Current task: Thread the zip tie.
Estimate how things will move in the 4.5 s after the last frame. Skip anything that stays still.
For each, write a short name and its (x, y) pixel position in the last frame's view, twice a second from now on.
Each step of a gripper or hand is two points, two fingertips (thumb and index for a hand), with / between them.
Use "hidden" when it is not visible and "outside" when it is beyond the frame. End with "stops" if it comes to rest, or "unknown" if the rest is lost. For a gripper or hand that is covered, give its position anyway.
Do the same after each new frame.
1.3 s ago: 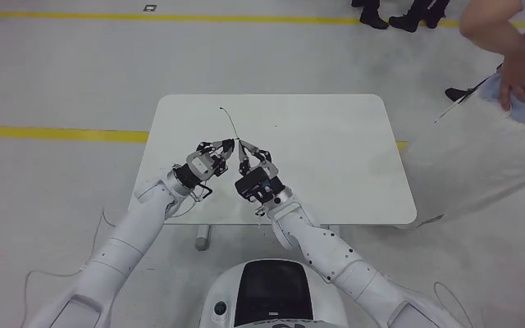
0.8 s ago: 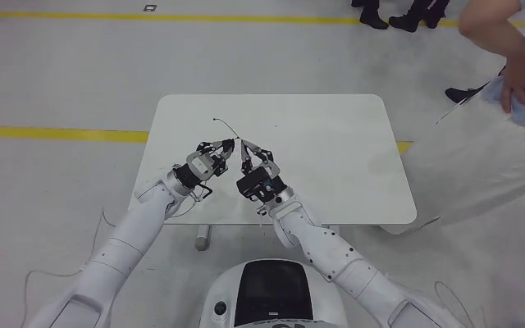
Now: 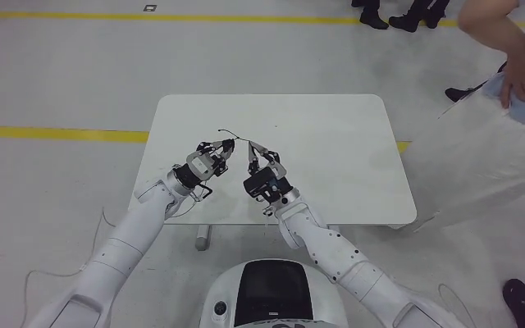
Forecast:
black zip tie: (235, 135) (239, 138) (242, 139) (245, 140) (248, 141) (250, 142) (253, 143) (238, 151) (234, 153) (231, 151)
human hand: (505, 108)/(523, 101) (500, 103)/(519, 98) (497, 100)/(517, 95) (498, 102)/(517, 96) (497, 106)/(516, 100) (497, 112)/(514, 105) (500, 116)/(515, 108) (479, 116)/(456, 118) (463, 75)/(446, 73) outside
robot's right gripper: (249, 140)/(250, 140) (253, 141)/(254, 141) (256, 142)/(256, 141) (260, 142)/(260, 142) (263, 143)/(263, 142) (263, 143)/(264, 143) (265, 146)/(266, 146) (268, 146)/(269, 146) (260, 159)/(296, 140) (262, 162)/(306, 140)

